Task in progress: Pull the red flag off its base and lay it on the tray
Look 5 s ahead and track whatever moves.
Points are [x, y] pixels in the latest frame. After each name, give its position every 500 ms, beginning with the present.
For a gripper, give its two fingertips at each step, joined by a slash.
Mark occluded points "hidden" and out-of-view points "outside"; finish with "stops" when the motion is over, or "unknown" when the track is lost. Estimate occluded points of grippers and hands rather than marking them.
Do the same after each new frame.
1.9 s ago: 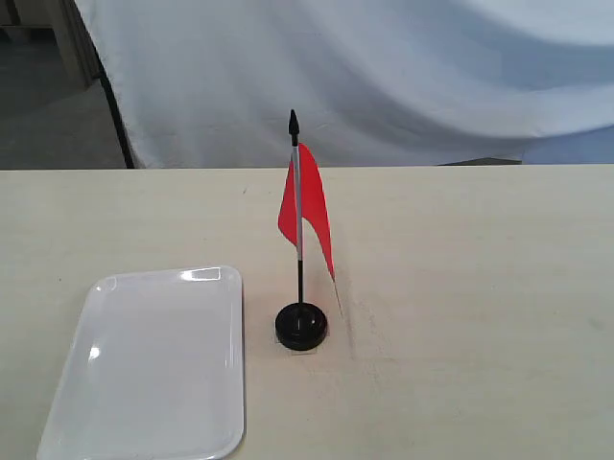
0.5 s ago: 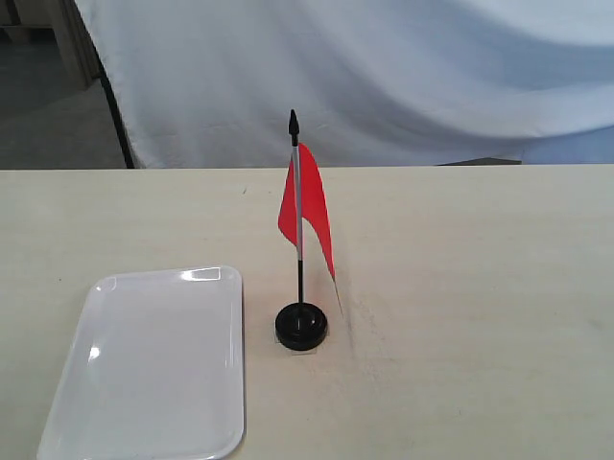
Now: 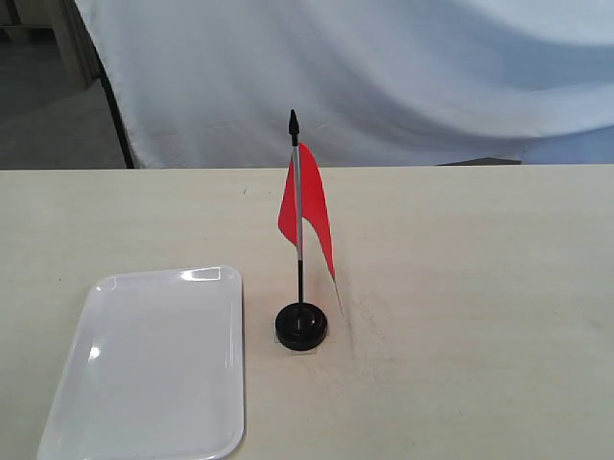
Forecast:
red flag on pole: [303, 205] [303, 205] [303, 205] [296, 217] [291, 220] [296, 200] [240, 237] [164, 323] [156, 351] [161, 362] [165, 374]
robot's right gripper: outside outside [392, 258]/[434, 238] [288, 262]/[325, 238] [292, 258]/[306, 249] [295, 242]/[299, 240] [255, 251]/[259, 248] [163, 337]/[167, 335] [162, 364]/[166, 362] [149, 375]/[181, 360] [132, 332]/[167, 316]

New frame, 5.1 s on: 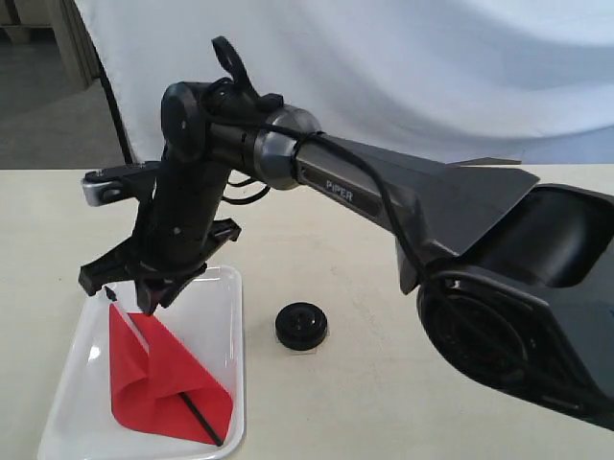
robot's right gripper: [144, 306]/[159, 299] [222, 209]/[222, 209] [345, 176]/[345, 176] [520, 201]/[520, 201] [610, 217]/[610, 217] outside outside outside outside outside outside

